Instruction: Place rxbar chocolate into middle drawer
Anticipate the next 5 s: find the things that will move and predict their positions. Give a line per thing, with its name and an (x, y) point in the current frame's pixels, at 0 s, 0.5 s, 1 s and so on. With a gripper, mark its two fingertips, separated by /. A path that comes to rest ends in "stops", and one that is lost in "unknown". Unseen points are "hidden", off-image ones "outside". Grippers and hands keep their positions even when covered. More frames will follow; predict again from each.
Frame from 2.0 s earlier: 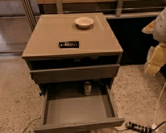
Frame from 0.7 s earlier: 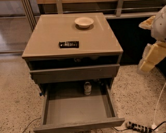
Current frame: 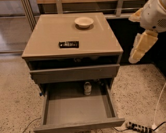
robot gripper with yellow fingers: (132, 62)/(129, 19) (122, 55)/(119, 15) (113, 48)/(109, 11) (105, 43)/(101, 9) (100, 41)/(97, 9) (91, 38)/(87, 7) (84, 37)/(79, 6) (81, 41)/(77, 12) (79, 46)/(75, 18) (77, 49)/(74, 22) (75, 49)/(72, 24)

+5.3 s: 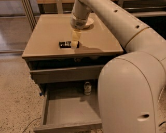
robot gripper with yellow fingers: (73, 49)/(71, 24) (73, 50)/(70, 26) (72, 50)/(69, 28) (70, 51)/(68, 29) (70, 52)/(67, 31) (69, 52)/(66, 35) (67, 50)/(66, 40) (67, 50)/(66, 39) (68, 51)/(66, 38) (68, 52)/(66, 37) (69, 52)/(66, 34)

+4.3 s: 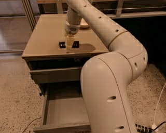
robot gripper with yellow fingers: (68, 51)/(66, 37) (69, 52)/(66, 35) (69, 52)/(66, 33) (70, 53)/(67, 31) (70, 52)/(67, 31) (70, 51)/(67, 30) (70, 51)/(67, 30) (70, 52)/(67, 31) (70, 52)/(67, 32) (70, 52)/(67, 34) (70, 52)/(67, 36)

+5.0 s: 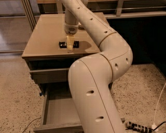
robot gripper with yellow fingers: (70, 52)/(67, 36) (69, 52)/(67, 38) (69, 51)/(67, 39) (69, 51)/(67, 40) (69, 51)/(67, 39) (69, 51)/(67, 39) (70, 52)/(67, 37) (70, 53)/(67, 36) (72, 52)/(68, 34) (73, 52)/(69, 31) (73, 51)/(70, 31)

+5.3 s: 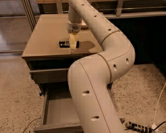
robot gripper with yellow fingers: (73, 52)/(70, 31) (74, 53)/(71, 32) (75, 53)/(72, 33) (77, 53)/(74, 32) (77, 53)/(74, 34) (75, 53)/(72, 36) (73, 52)/(71, 38) (71, 49)/(70, 40) (71, 48)/(70, 41) stops

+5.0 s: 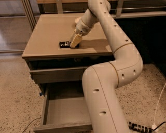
black rxbar chocolate bar: (69, 44) (70, 42) (72, 39) (75, 38) (76, 39) (74, 42) (75, 44) (79, 47) (81, 51) (81, 57) (80, 63)
robot gripper with yellow fingers: (71, 47)/(71, 41) (72, 45)/(72, 38) (74, 42)/(73, 36) (77, 41)/(77, 34) (79, 43)/(79, 34) (77, 46)/(77, 36) (78, 48)/(79, 38) (82, 51)/(82, 42) (84, 55)/(84, 45) (84, 62)/(84, 52) (83, 68)/(83, 58)

